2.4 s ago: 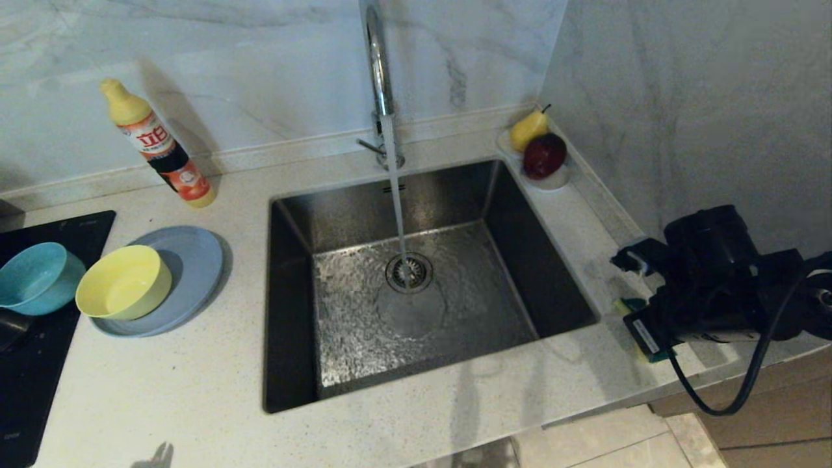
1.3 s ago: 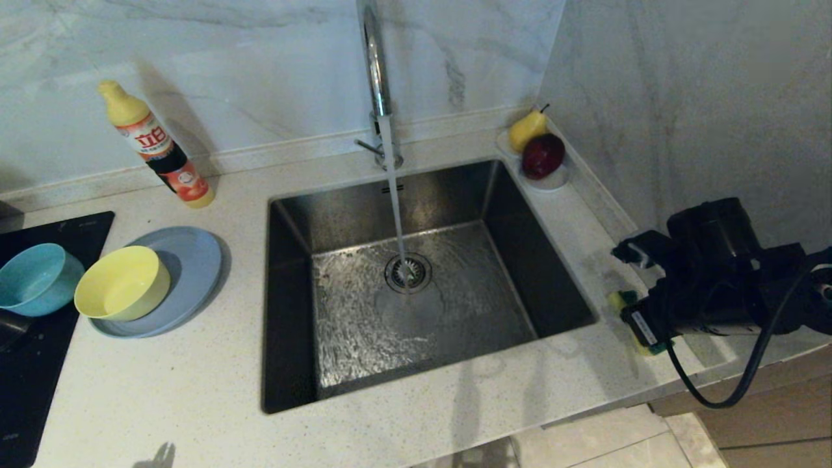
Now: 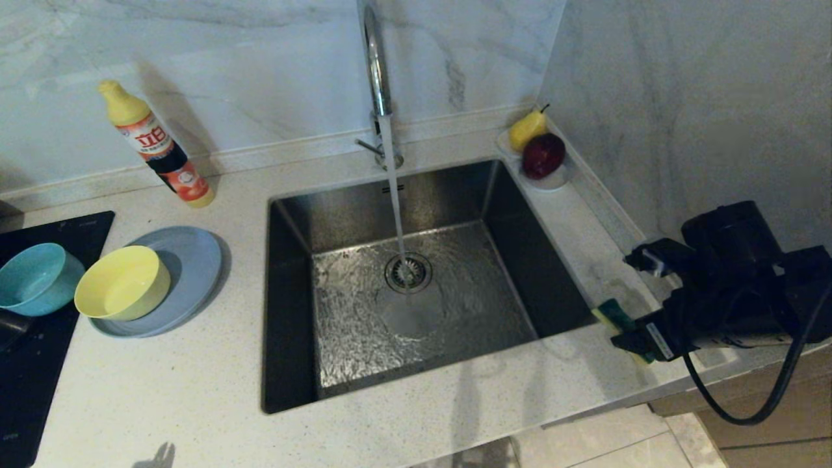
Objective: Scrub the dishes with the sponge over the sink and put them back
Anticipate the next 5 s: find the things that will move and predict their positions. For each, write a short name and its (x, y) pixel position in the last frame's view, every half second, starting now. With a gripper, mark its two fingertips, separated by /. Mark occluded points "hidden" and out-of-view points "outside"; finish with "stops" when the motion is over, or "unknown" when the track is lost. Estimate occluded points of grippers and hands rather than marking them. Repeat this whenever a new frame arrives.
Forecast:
yellow and green sponge: (625, 330) (625, 330) (625, 330) (625, 330) (625, 330) (625, 330) (621, 330) (623, 325) (634, 292) (637, 278) (638, 267)
robot's right gripper: (612, 342)/(667, 318) (614, 355)/(670, 329) (614, 362)/(671, 335) (614, 368)/(670, 341) (614, 371)/(670, 343) (613, 369)/(668, 342) (628, 357)/(646, 348) (637, 350)/(638, 350) (647, 318)/(649, 318) (655, 305)/(657, 305) (655, 292)/(657, 291)

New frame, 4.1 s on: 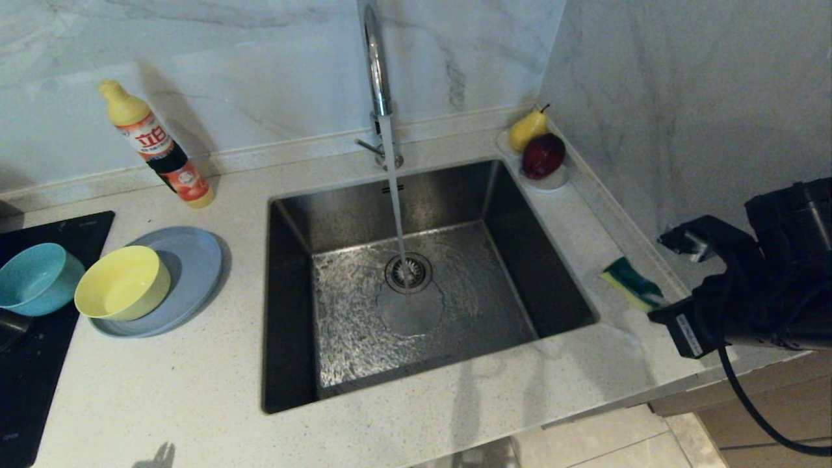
yellow and green sponge: (636, 287) (637, 276) (638, 265) (639, 255) (628, 263) (619, 261) (608, 264) (595, 272) (585, 280) (580, 284) (578, 285)
robot's left gripper: outside outside outside outside outside outside outside (35, 220)/(36, 219) (7, 229)/(8, 228) outside outside/(7, 244)
robot's right gripper: (649, 317)/(651, 316) (654, 302)/(655, 301) (656, 291)/(657, 290) (648, 291)/(650, 291) (634, 300)/(636, 300) (628, 293)/(630, 292) (623, 294)/(625, 294) (607, 299)/(609, 299) (596, 309)/(598, 309) stops

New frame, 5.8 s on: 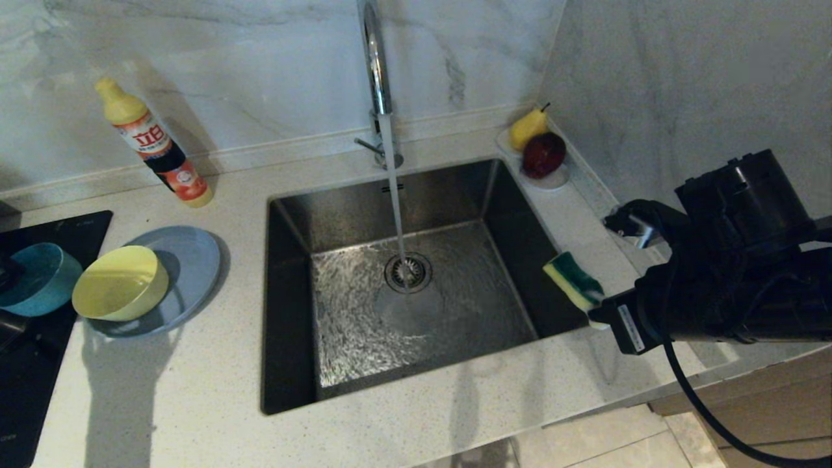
teal bowl: (38, 279) (38, 279) (38, 279) (38, 279) (38, 279) (35, 281) (28, 270) (31, 214) (112, 174) (210, 179) (295, 199)
robot's left gripper: outside/(17, 271) outside/(29, 283) outside/(30, 278) outside/(32, 287) outside/(27, 289) outside/(8, 311) outside outside (83, 185)/(85, 183) (208, 204)/(210, 203) (295, 224)/(297, 223)

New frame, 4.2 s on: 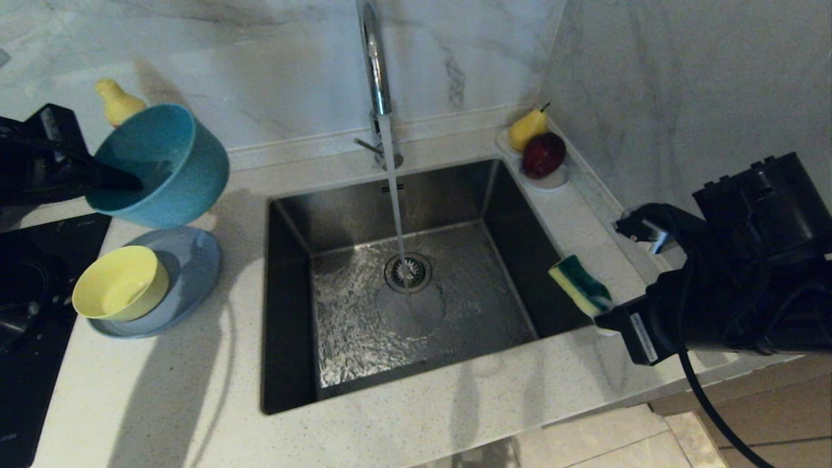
teal bowl: (159, 166) (244, 187) (329, 208) (374, 214) (383, 220) (389, 223) (391, 225) (394, 227) (391, 225) (366, 211) (345, 185)
robot's left gripper: (132, 186)/(134, 185) (246, 213)/(248, 212) (315, 228)/(317, 228) (343, 222)/(344, 221) (355, 230)/(356, 229) (357, 231)/(359, 230) (358, 233)/(360, 232) (363, 235)/(364, 234) (362, 235)/(364, 234) (331, 217)/(333, 216) (309, 185)/(311, 184)

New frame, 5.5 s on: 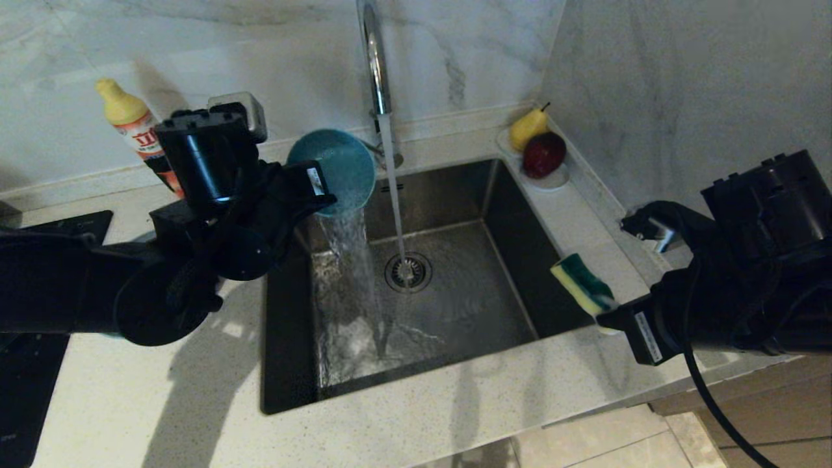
yellow and green sponge: (586, 291) (581, 292) (573, 292) (572, 290) (569, 290) (569, 290) (569, 292) (569, 289) (569, 284) (568, 279) (552, 272)
teal bowl: (330, 173) (323, 178) (321, 186) (321, 180) (313, 166) (318, 175) (329, 196) (331, 202) (331, 203) (331, 204) (343, 210)
robot's left gripper: (293, 168)/(295, 167) (283, 170)/(285, 170) (280, 175)/(282, 174) (279, 166)/(282, 166) (272, 149)/(274, 149) (278, 160)/(280, 160) (291, 180)/(293, 180) (295, 186)/(297, 187) (278, 154)/(281, 154) (290, 170)/(292, 170) (330, 253)/(332, 253)
robot's right gripper: (599, 321)/(601, 321) (595, 324)/(597, 323) (587, 321)/(589, 320) (585, 319)/(587, 318) (583, 318)/(584, 318) (583, 319)/(584, 318) (583, 320)/(584, 319) (583, 320)/(585, 319) (583, 318)/(585, 318) (583, 311)/(584, 310) (575, 292)/(576, 292)

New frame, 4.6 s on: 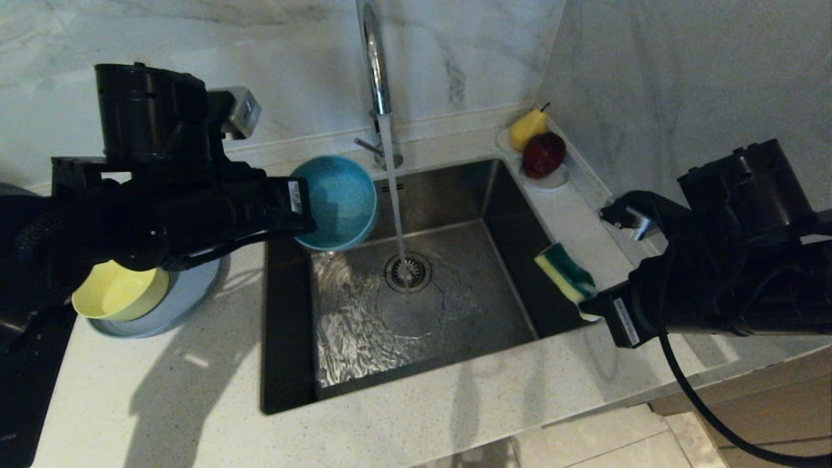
yellow and green sponge: (568, 278) (549, 271) (529, 263) (504, 260) (454, 270) (429, 284) (415, 283) (408, 285) (403, 283) (402, 275) (404, 266)
teal bowl: (331, 204) (346, 211) (361, 218) (373, 222) (374, 216) (378, 220) (381, 230) (374, 228) (372, 229) (378, 249) (384, 272)
robot's left gripper: (297, 193)/(299, 193) (336, 257)/(338, 257) (337, 249)/(339, 249) (334, 209)/(336, 209) (331, 195)/(334, 195) (334, 201)/(337, 201) (338, 211)/(341, 211) (326, 202)/(329, 202) (323, 203)/(326, 204) (336, 235)/(339, 235) (340, 245)/(343, 246)
robot's right gripper: (582, 308)/(583, 307) (572, 291)/(573, 290) (555, 283)/(556, 282) (518, 298)/(519, 297) (459, 306)/(461, 305) (434, 324)/(435, 324) (418, 321)/(420, 321) (413, 319)/(415, 319) (404, 316)/(406, 316) (396, 308)/(398, 309) (407, 292)/(409, 292)

